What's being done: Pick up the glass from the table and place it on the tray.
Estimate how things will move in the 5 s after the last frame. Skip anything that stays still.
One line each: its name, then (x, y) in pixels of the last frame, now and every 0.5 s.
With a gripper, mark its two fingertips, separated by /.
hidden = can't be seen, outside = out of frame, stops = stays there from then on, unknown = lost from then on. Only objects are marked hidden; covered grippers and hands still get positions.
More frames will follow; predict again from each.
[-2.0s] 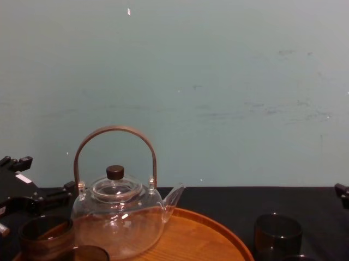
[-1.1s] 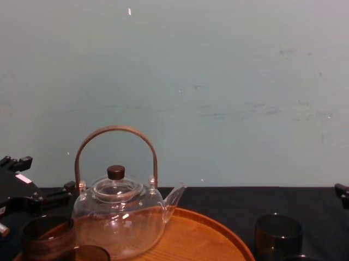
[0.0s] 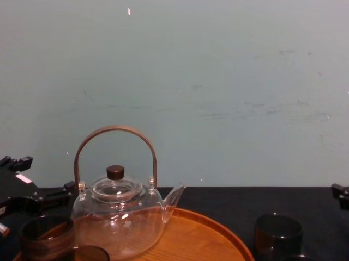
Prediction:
right gripper: (334, 190)/(348, 167) (320, 203)/(348, 178) (293, 248)/(336, 213) outside outside outside outside outside outside outside outside

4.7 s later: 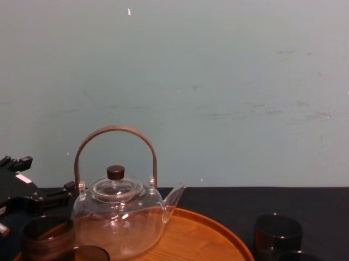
dark tinted glass: (299, 257) (307, 254) (315, 250) (286, 249) (257, 247) (229, 247) (207, 252) (197, 254) (194, 256) (192, 256) (191, 258)
right gripper: outside outside (297, 260)/(328, 244) (267, 260)/(299, 241) (238, 260)/(270, 238) (210, 260)/(243, 238) (188, 260)/(223, 248) (178, 260)/(214, 255) (176, 260)/(211, 259) (172, 260)/(208, 259) (174, 260)/(213, 248)

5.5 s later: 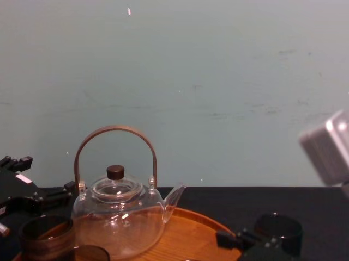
dark tinted glass: (278, 239) (278, 239) (278, 239) (278, 239) (278, 239) (278, 239) (278, 239) (278, 239) (277, 239) (279, 237) (273, 228)
right gripper: (176, 260)/(218, 238) (230, 255)/(270, 219) (306, 241)/(336, 209) (314, 237)/(348, 209) (296, 240)/(333, 214) (275, 244)/(312, 220) (267, 241)/(302, 218) (262, 241)/(296, 219) (259, 242)/(292, 220) (260, 239)/(291, 218) (255, 228)/(286, 207)

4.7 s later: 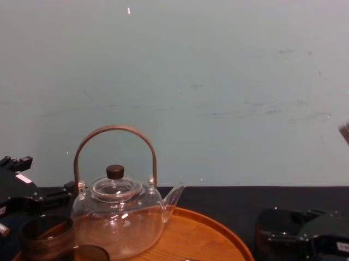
dark tinted glass: (280, 236) (269, 222) (244, 220) (227, 223) (220, 228) (217, 234) (213, 239) stops
right gripper: (261, 238)/(292, 217) (251, 222)/(282, 200) (226, 220)/(258, 197) (209, 223)/(240, 199) (202, 231)/(234, 205) (198, 239)/(231, 211) (195, 247)/(227, 217) (196, 235)/(230, 205) (210, 203)/(245, 174) (271, 193)/(308, 168) (316, 198)/(343, 174)

